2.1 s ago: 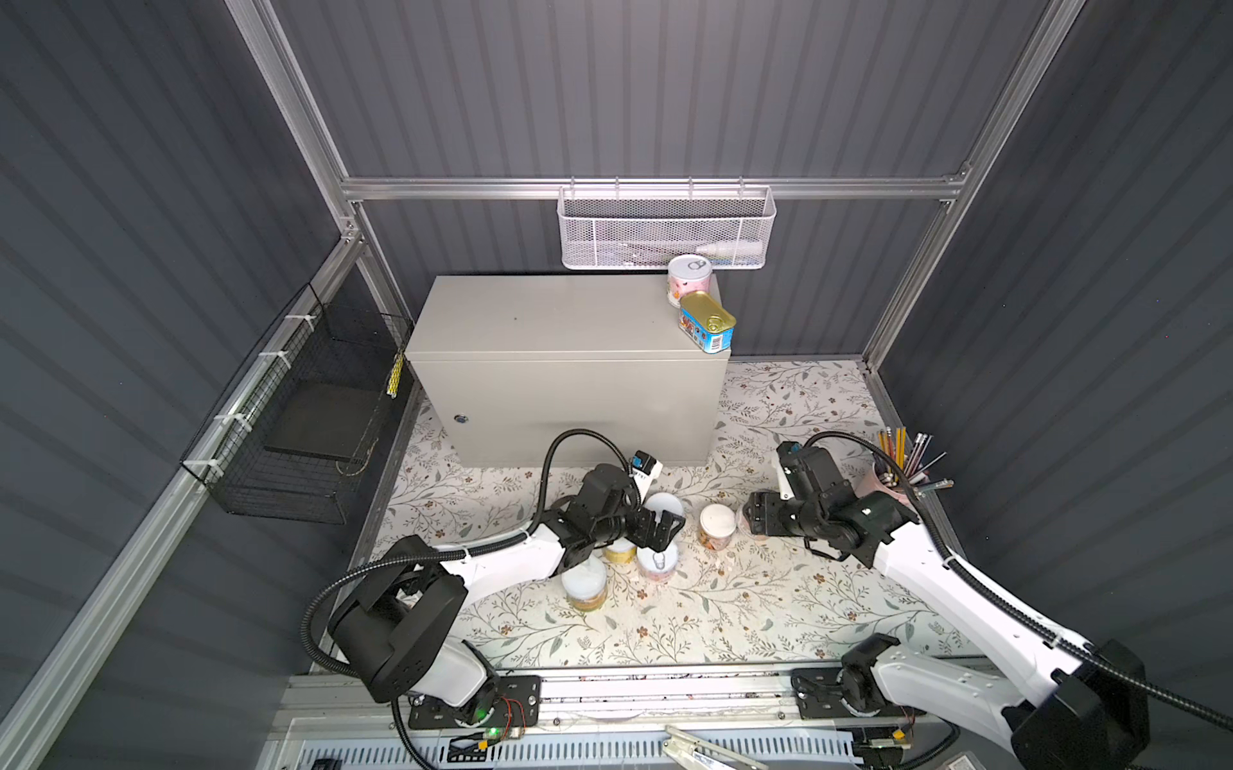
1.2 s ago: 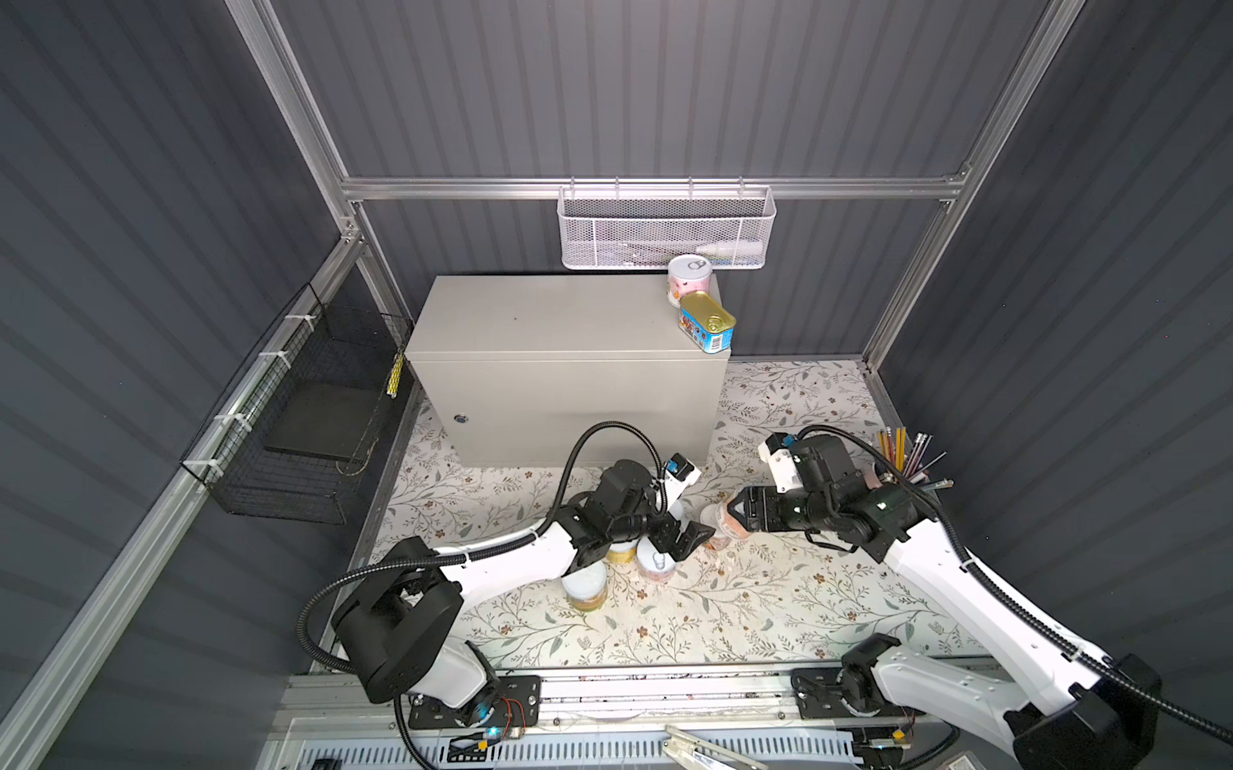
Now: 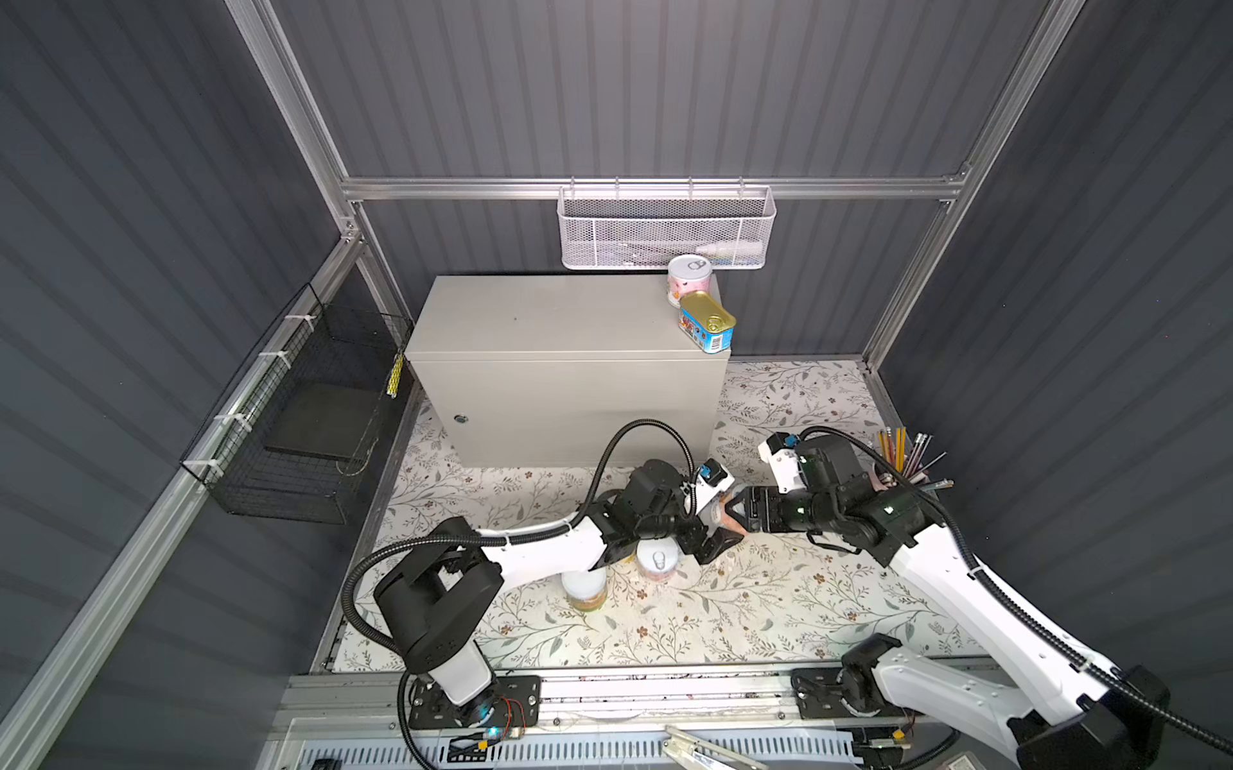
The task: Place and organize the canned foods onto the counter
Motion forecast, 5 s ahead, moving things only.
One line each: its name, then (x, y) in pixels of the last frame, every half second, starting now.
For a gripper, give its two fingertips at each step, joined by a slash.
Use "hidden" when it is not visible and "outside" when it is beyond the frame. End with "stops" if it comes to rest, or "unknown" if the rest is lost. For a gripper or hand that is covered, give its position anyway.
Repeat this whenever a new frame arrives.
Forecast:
orange-labelled pull-tab can: (732, 518) (732, 517) (732, 516) (732, 517) (731, 512) (728, 496) (723, 476) (700, 431) (666, 370) (632, 308) (632, 274)
robot's left gripper: (712, 495)/(740, 536) (724, 494)/(750, 536) (733, 498)/(754, 535) (731, 505)/(751, 538) (733, 502)/(754, 535) (719, 493)/(742, 523) (706, 475)/(734, 504) (707, 440)/(739, 468) (654, 379)/(691, 396) (623, 310)/(660, 317) (623, 276)/(657, 280)
robot's right gripper: (727, 509)/(759, 509) (724, 510)/(756, 510) (720, 510)/(751, 510) (719, 511)/(748, 512) (725, 512)/(756, 514) (734, 517)/(768, 519) (744, 524)/(780, 527) (742, 535)/(776, 537) (741, 543)/(776, 544) stops

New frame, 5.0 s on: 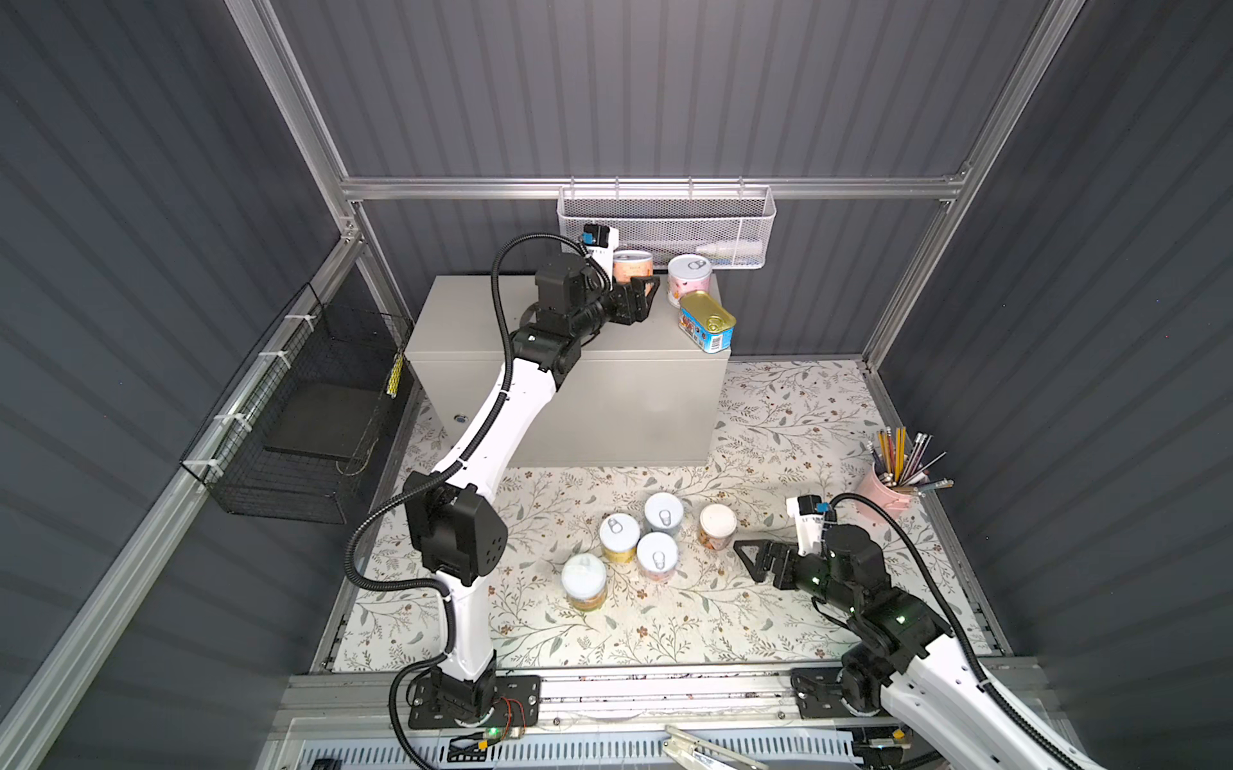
orange-labelled pull-tab can: (632, 271) (643, 278) (644, 281) (638, 281) (623, 276) (610, 275) (604, 280) (596, 284) stops
robot's left gripper: (624, 275)/(658, 280) (633, 280)/(665, 285) (628, 274)/(670, 280) (619, 271)/(663, 275) (611, 268)/(649, 267) (602, 268)/(640, 265) (592, 276)/(634, 279) (580, 283)/(625, 298) (578, 289)/(623, 299) (580, 292)/(625, 298) (580, 291)/(625, 308)

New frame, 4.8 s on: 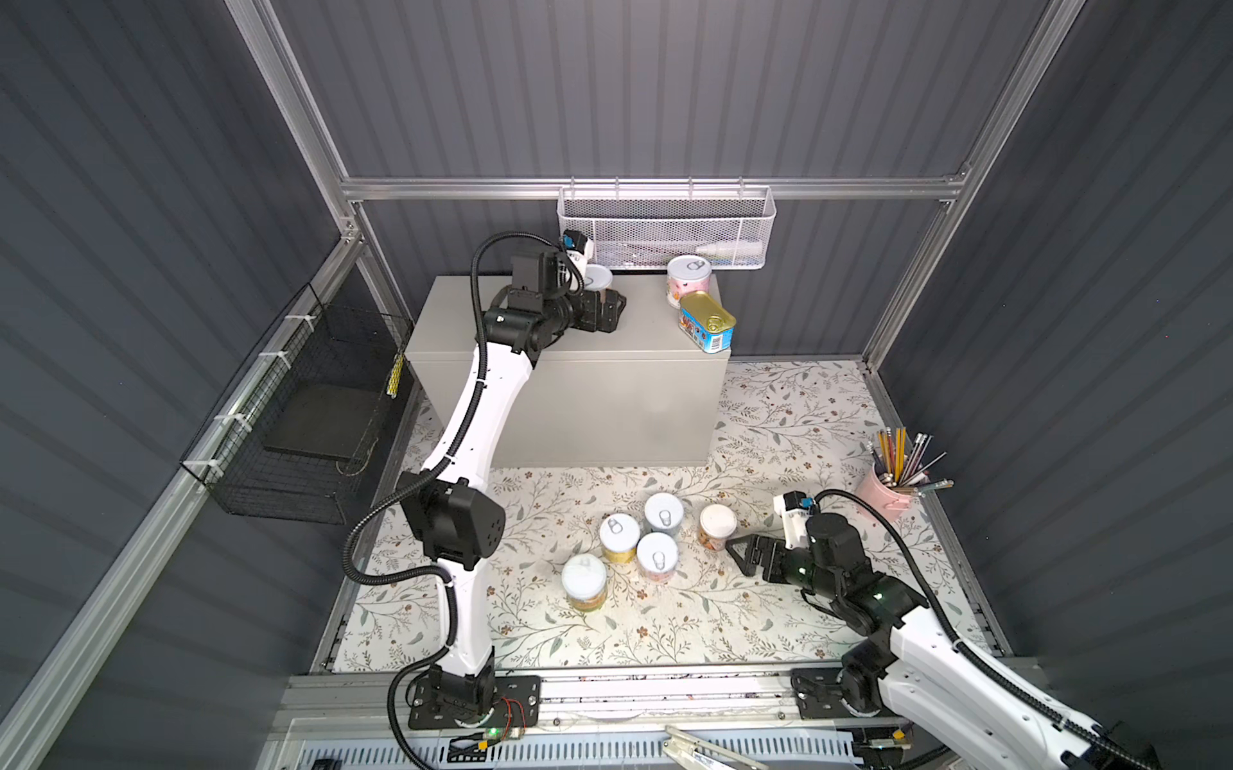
orange-labelled pull-tab can: (591, 289) (591, 291) (593, 291) (597, 293) (615, 287) (634, 281) stops
robot's left gripper: (579, 292)/(624, 301) (574, 287)/(621, 307) (569, 285)/(617, 304) (579, 291)/(615, 305) (598, 285)/(631, 299) (617, 282)/(652, 300) (602, 287)/(644, 305) (566, 318)/(618, 335) (525, 398)/(582, 407) (526, 439)/(580, 445) (534, 454)/(586, 458)

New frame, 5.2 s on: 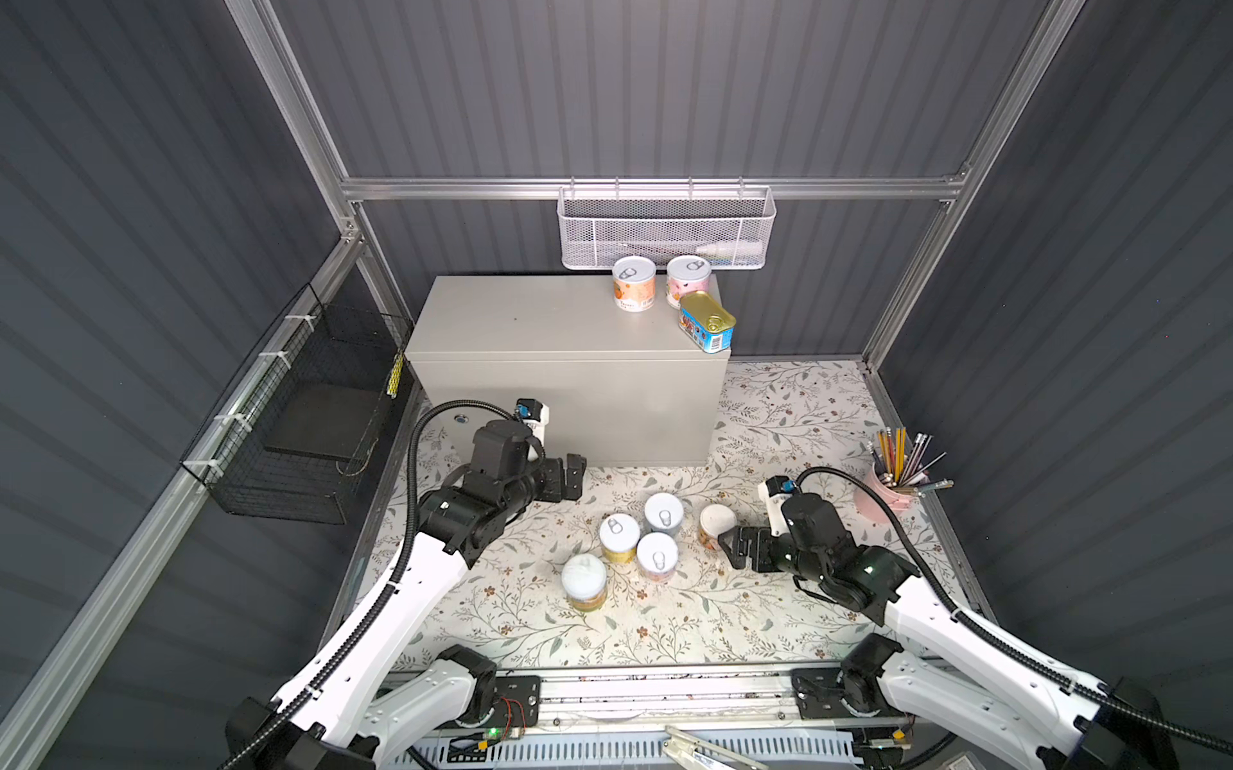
small brown can with white lid: (717, 527) (717, 527) (717, 527) (717, 527) hidden hidden hidden hidden hidden hidden (702, 501)
robot's left gripper: (534, 458)/(585, 463) (539, 468)/(588, 470) (540, 475)/(590, 476) (544, 474)/(592, 474) (546, 476)/(594, 475) (546, 477)/(594, 476) (544, 480)/(592, 480) (544, 480)/(592, 480) (543, 483)/(592, 483) (545, 489)/(593, 489) (565, 499)/(612, 502)
robot's right gripper: (719, 539)/(761, 539) (714, 543)/(758, 540) (714, 549)/(753, 548) (701, 543)/(735, 543) (689, 531)/(725, 531) (683, 520)/(717, 519) (685, 510)/(718, 509) (689, 508)/(725, 506) (689, 502)/(722, 500) stops

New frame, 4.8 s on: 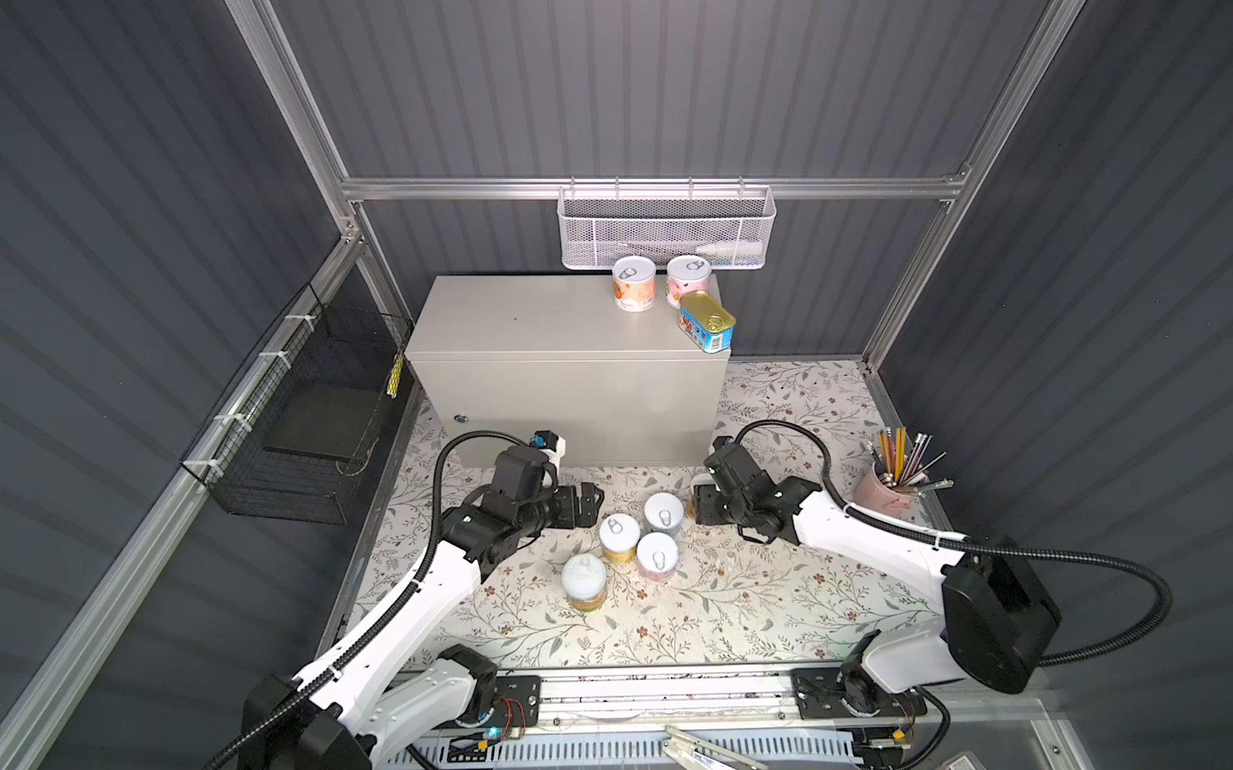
small brown can with white lid: (707, 499) (697, 504) (697, 503) (697, 502) (697, 501) (696, 501) hidden hidden hidden (707, 523) (709, 521)
robot's left gripper: (557, 495)/(603, 496) (589, 509)/(636, 519) (586, 505)/(635, 512) (578, 504)/(627, 511) (575, 506)/(625, 513) (576, 508)/(626, 516) (578, 508)/(627, 516) (583, 507)/(631, 516) (644, 526)/(683, 557) (676, 522)/(710, 559) (702, 512)/(731, 546)

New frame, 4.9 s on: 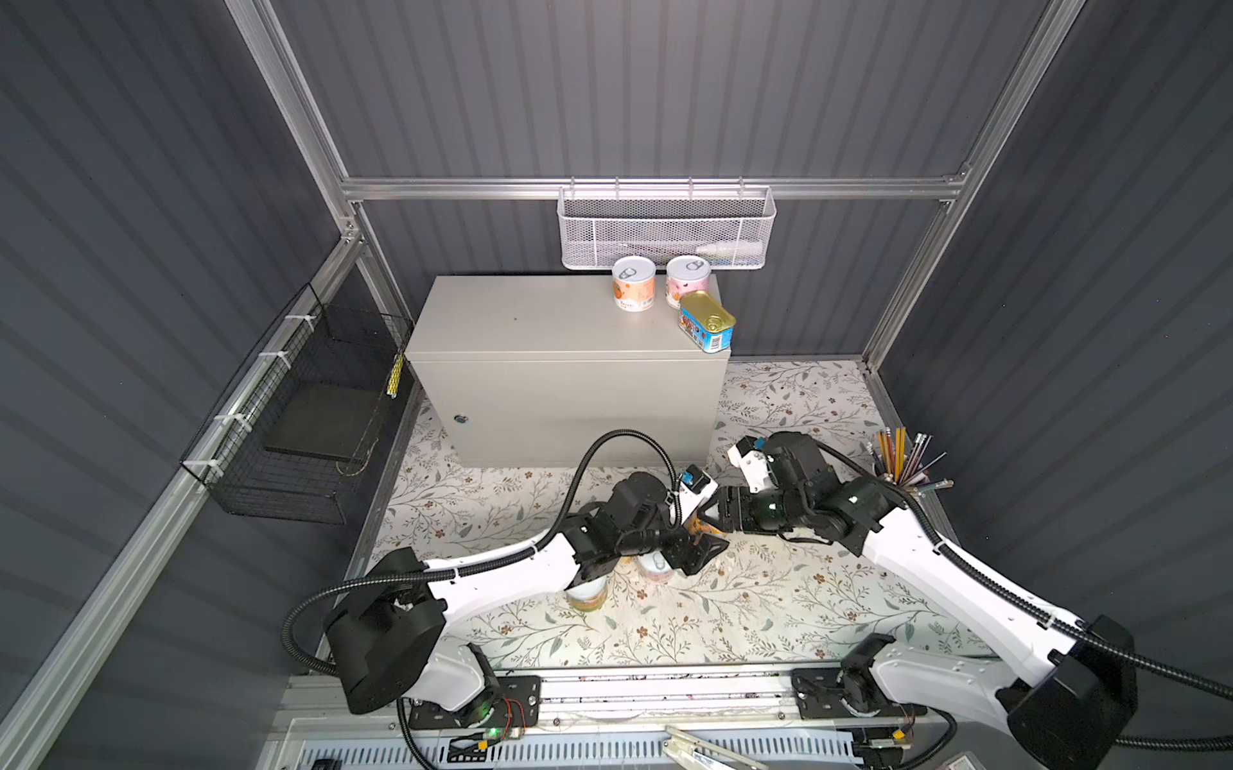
small brown can with white lid: (709, 522) (711, 520) (711, 520) (708, 517) (704, 513) (697, 501) (697, 483) (699, 427) (673, 358) (646, 326) (642, 318)
robot's left gripper: (699, 512)/(728, 547) (709, 512)/(734, 542) (711, 508)/(734, 533) (705, 507)/(730, 530) (695, 506)/(721, 529) (681, 499)/(709, 521) (686, 474)/(717, 495) (687, 434)/(722, 453) (664, 344)/(705, 359) (632, 329)/(669, 339) (622, 317)/(658, 326)
robot's right gripper: (699, 514)/(726, 517) (703, 514)/(730, 517) (703, 511)/(729, 514) (708, 503)/(748, 510) (716, 500)/(757, 509) (734, 509)/(775, 521) (744, 520)/(787, 531) (750, 523)/(792, 533) (754, 526)/(794, 536) (760, 531)/(800, 541) (759, 533)/(801, 545)

